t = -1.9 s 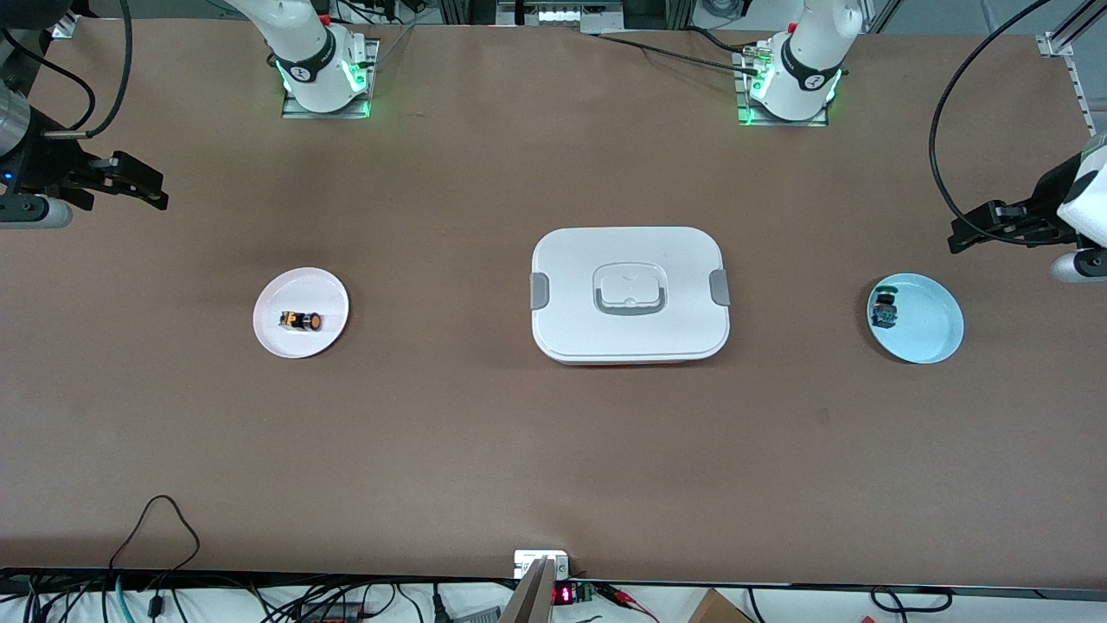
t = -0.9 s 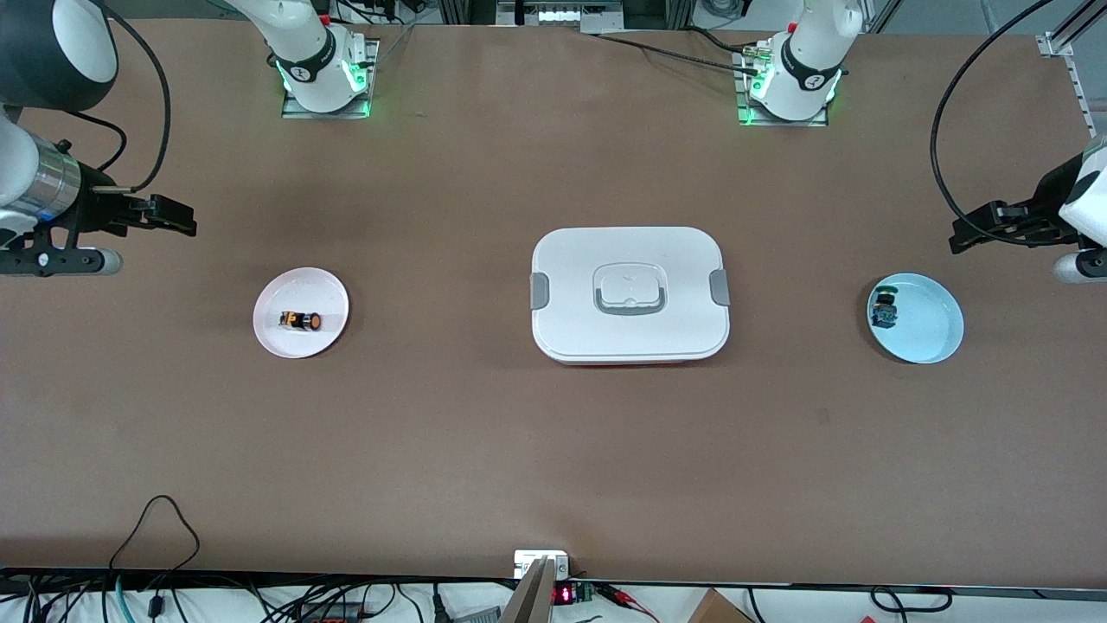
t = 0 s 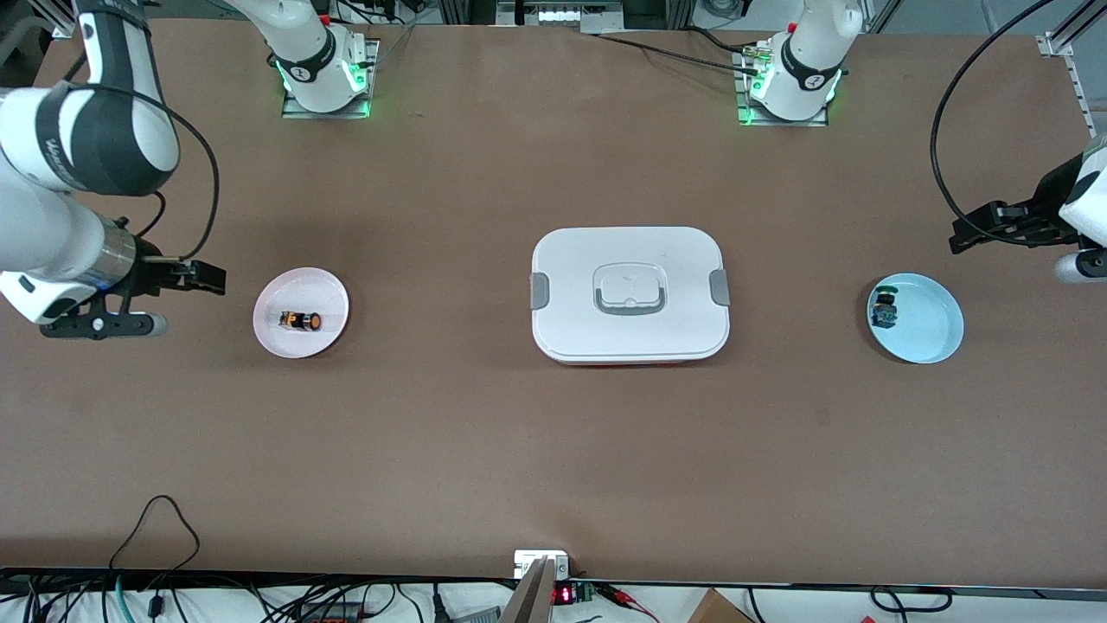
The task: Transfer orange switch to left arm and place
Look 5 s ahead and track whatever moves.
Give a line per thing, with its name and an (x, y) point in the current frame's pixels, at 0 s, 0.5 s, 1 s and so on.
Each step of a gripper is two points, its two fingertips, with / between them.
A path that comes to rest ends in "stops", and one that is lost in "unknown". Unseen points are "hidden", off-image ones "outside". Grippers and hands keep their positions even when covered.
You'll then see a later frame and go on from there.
robot's right gripper: (160, 290)/(220, 289) (216, 313)/(270, 309) (240, 314)/(288, 312) (262, 314)/(306, 316) (271, 313)/(313, 317) (278, 312)/(318, 317) (282, 311)/(322, 318) (282, 315)/(321, 322) (287, 318)/(320, 324) (294, 321)/(324, 325) (271, 316)/(305, 317)

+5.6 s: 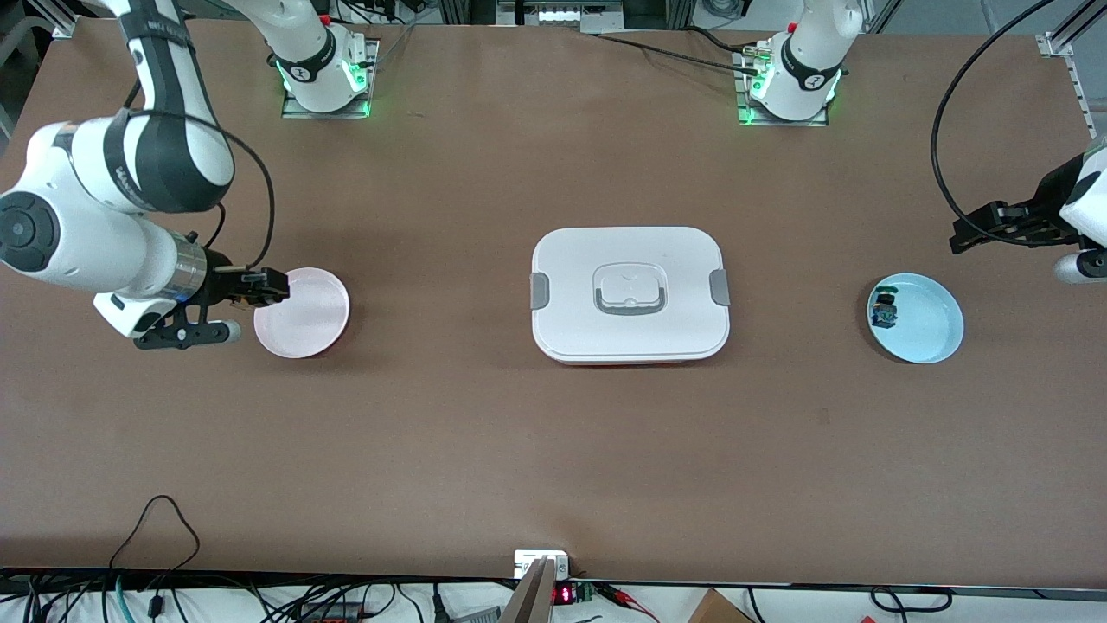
orange and black switch: (270, 287) (360, 241) (443, 206) (511, 199) (578, 193) (611, 190) (621, 191) (627, 192) (637, 193) (651, 193) (701, 199)
robot's left gripper: (956, 247)/(1025, 242) (951, 251)/(1019, 246) (956, 265)/(1026, 260) (939, 220)/(977, 221) (855, 180)/(851, 192) (714, 201)/(714, 216) (630, 195)/(640, 205) (620, 196)/(631, 201) (629, 188)/(633, 191) (636, 189)/(640, 191) (698, 203)/(698, 204)
robot's right gripper: (244, 295)/(283, 292) (313, 259)/(351, 244) (450, 224)/(474, 178) (525, 217)/(528, 162) (597, 219)/(596, 164) (623, 219)/(623, 163) (638, 218)/(640, 163) (640, 219)/(643, 164) (645, 215)/(647, 160) (644, 216)/(647, 159) (612, 249)/(619, 175)

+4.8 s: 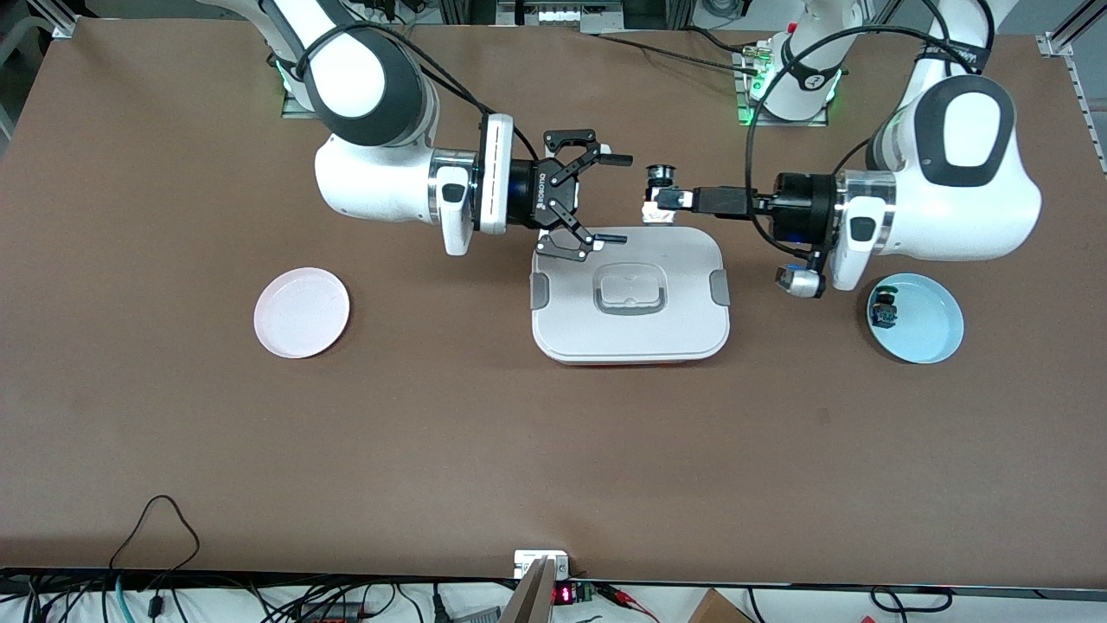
orange and black switch: (659, 194) (757, 209) (854, 229) (929, 260) (937, 298) (939, 313) stops
robot's left gripper: (659, 198)/(661, 200) (760, 213)/(761, 215) (847, 231)/(858, 232) (921, 261)/(941, 262) (929, 299)/(949, 300) (931, 312)/(951, 313) (932, 316)/(952, 318) (928, 317)/(955, 320) (929, 323)/(983, 327) (956, 321)/(1022, 323) (969, 311)/(1044, 313)
robot's right gripper: (627, 236)/(632, 163) (571, 272)/(581, 197) (453, 308)/(459, 236) (381, 293)/(384, 227) (345, 281)/(364, 230) (293, 271)/(334, 252) (171, 260)/(231, 257) (84, 262)/(152, 262) (101, 246)/(165, 246) (96, 220)/(162, 223) (95, 220)/(161, 222)

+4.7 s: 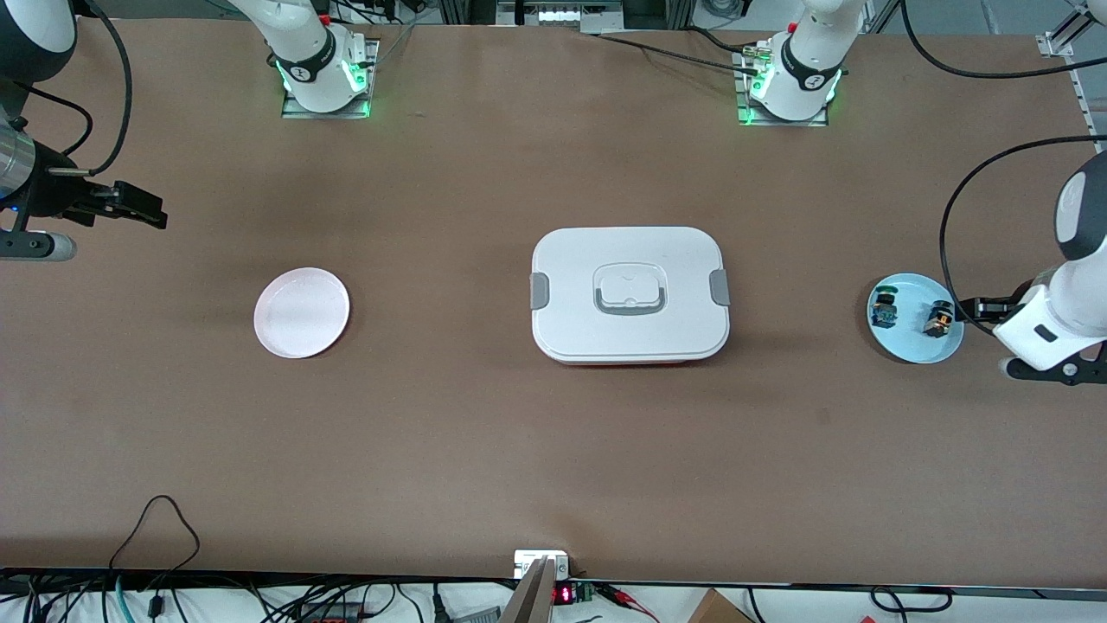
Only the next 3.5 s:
robot's left gripper: (969, 315)/(1040, 316) (959, 309)/(1035, 313) (957, 252)/(1040, 256) (1024, 207)/(1096, 210) (974, 223)/(1045, 226) (959, 230)/(1029, 233) stops

